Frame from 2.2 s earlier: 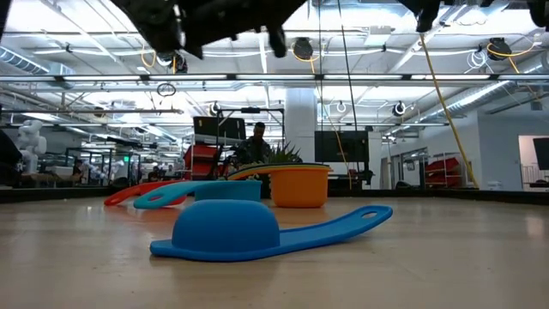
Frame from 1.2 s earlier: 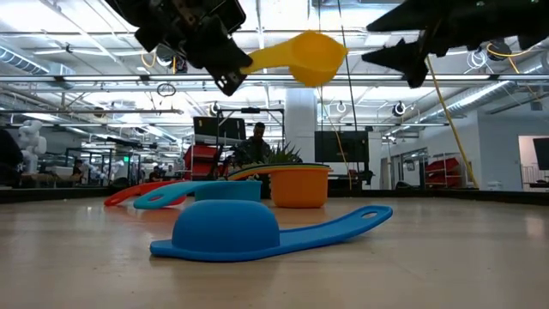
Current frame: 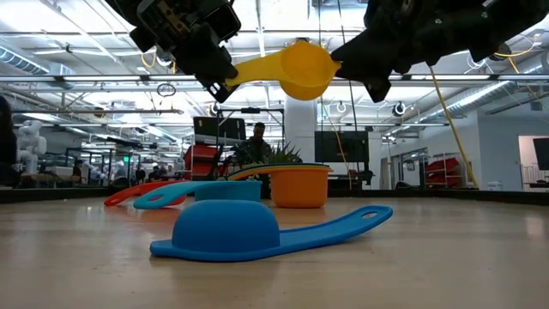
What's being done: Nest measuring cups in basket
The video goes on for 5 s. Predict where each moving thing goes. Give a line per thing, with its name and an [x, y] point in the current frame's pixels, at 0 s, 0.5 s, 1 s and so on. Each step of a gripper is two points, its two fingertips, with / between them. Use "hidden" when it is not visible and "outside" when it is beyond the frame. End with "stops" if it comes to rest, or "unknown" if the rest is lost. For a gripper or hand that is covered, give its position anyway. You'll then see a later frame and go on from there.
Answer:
yellow measuring cup: [293, 70] [291, 73] [290, 77] [291, 83] [291, 86] [291, 84] [291, 82] [289, 71] [287, 55] [286, 34] [287, 31]
robot's left gripper: [236, 77]/[235, 77] [236, 78]/[236, 77] [252, 82]/[246, 75] [253, 89]/[249, 83] [249, 40]/[246, 45] [239, 26]/[228, 44] [220, 47]/[213, 73] [217, 68]/[204, 96] [230, 33]/[219, 64] [234, 16]/[224, 49] [234, 18]/[230, 33]
robot's right gripper: [329, 68]/[327, 79] [328, 74]/[328, 74] [326, 76]/[326, 76] [325, 79]/[325, 79] [326, 82]/[326, 82] [326, 69]/[326, 69] [327, 70]/[327, 70] [324, 75]/[324, 75] [322, 51]/[322, 51] [324, 29]/[324, 29] [324, 25]/[324, 25]

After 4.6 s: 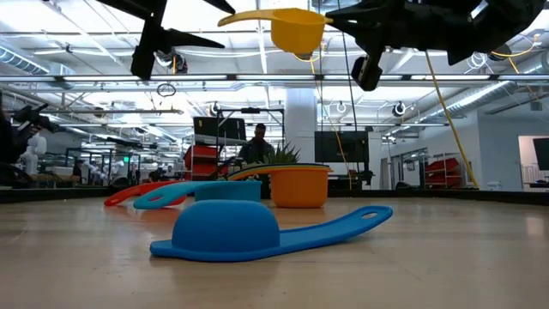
yellow measuring cup: [286, 28] [288, 32] [289, 35] [279, 55] [264, 91] [265, 105] [279, 90] [278, 100] [281, 115] [286, 133] [288, 146]
robot's left gripper: [235, 11]/[225, 44] [235, 19]/[232, 28] [236, 19]/[235, 21] [236, 23]/[236, 23] [226, 66]/[225, 67] [223, 72]/[223, 73] [235, 62]/[235, 63] [236, 72]/[236, 72] [238, 82]/[238, 82] [249, 110]/[249, 111] [256, 129]/[254, 138]
robot's right gripper: [324, 25]/[324, 26] [325, 26]/[325, 26] [323, 33]/[323, 33] [321, 38]/[319, 50] [335, 15]/[331, 56] outside/[349, 33] outside/[356, 29] outside/[370, 30] stops

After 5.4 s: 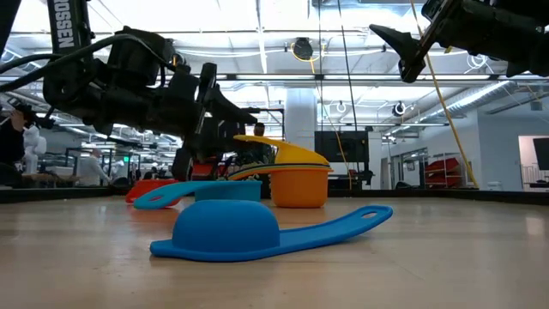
yellow measuring cup: [289, 156] [289, 156] [288, 167] [288, 172] [288, 174] stops
robot's left gripper: [257, 121]/[253, 146] [254, 128]/[248, 152] [237, 117]/[229, 134] [232, 115]/[229, 122] [235, 111]/[238, 111] [227, 121]/[228, 119] [239, 128]/[244, 124] [249, 151]/[257, 155] [248, 155]/[254, 159] [249, 176]/[253, 184] [250, 177]/[253, 182]
robot's right gripper: outside/[370, 31] outside/[370, 31] outside/[370, 31] outside/[369, 42] outside/[371, 36] outside/[372, 32] [379, 17]/[366, 55] [377, 28]/[365, 65] stops

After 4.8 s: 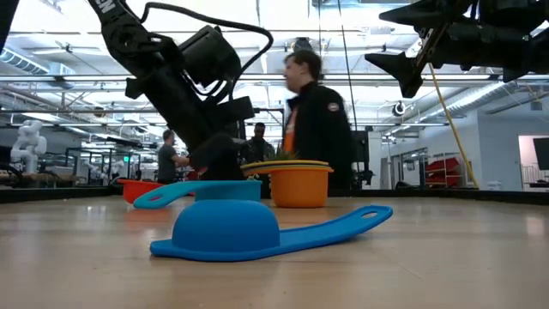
robot's left gripper: [247, 185]/[250, 194] [251, 177]/[253, 180] [244, 167]/[247, 169] [215, 91]/[209, 87] [172, 75]/[137, 105] [184, 52]/[123, 81] [183, 124]/[121, 181] [188, 147]/[144, 199] [194, 163]/[147, 223] [207, 155]/[176, 216] [198, 172]/[152, 229]
robot's right gripper: [377, 25]/[365, 62] [377, 25]/[365, 62] [377, 26]/[365, 63] [378, 35]/[366, 72] [378, 46]/[368, 84] [384, 40]/[375, 81] [392, 25]/[378, 71] [391, 31]/[379, 75] stops

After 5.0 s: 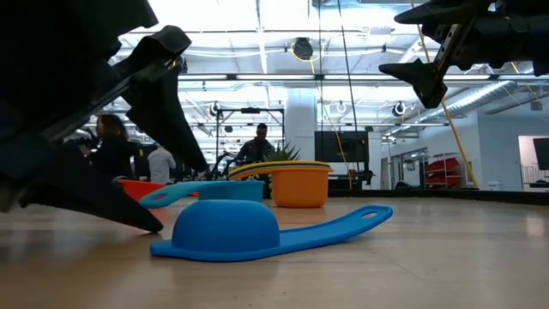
teal measuring cup: [214, 197] [214, 197] [217, 196] [224, 196] [233, 197] [234, 197] [234, 197] [227, 197] [218, 194] [232, 114] [281, 77]
robot's left gripper: [198, 172]/[152, 229] [181, 177]/[129, 230] [189, 162]/[151, 212] [194, 152]/[167, 197] [203, 171]/[178, 215] [207, 168]/[181, 221] [145, 106]/[130, 133] [141, 106]/[128, 129] [135, 105]/[119, 129] [150, 53]/[131, 77] outside/[176, 32]
robot's right gripper: [393, 30]/[380, 75] [393, 30]/[380, 75] [394, 30]/[381, 75] [394, 30]/[381, 75] [390, 41]/[380, 84] [318, 85]/[311, 99] [270, 172]/[253, 157] [270, 220]/[251, 203] [252, 205]/[251, 204] [253, 122]/[253, 122] [308, 84]/[308, 84]

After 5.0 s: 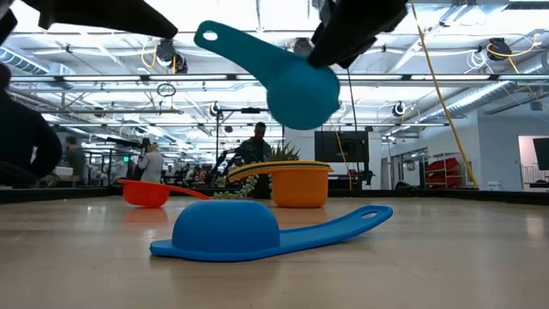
teal measuring cup: [281, 77] [278, 65] [280, 62] [282, 49] [285, 37] [287, 36] [272, 53] [317, 71] [360, 88] [328, 100] [296, 113]
robot's left gripper: outside/[176, 32] outside/[196, 35] outside/[218, 16] outside outside outside [214, 10]/[214, 10] [248, 62]/[248, 63] [342, 20]/[342, 20] [281, 33]/[281, 34] [253, 97]/[253, 98]
robot's right gripper: [308, 84]/[308, 84] [305, 68]/[305, 68] [309, 65]/[309, 65] [312, 37]/[312, 37] [313, 34]/[313, 34] [315, 36]/[315, 36] [327, 15]/[320, 31] outside/[352, 20] outside/[382, 12] outside/[385, 5] outside

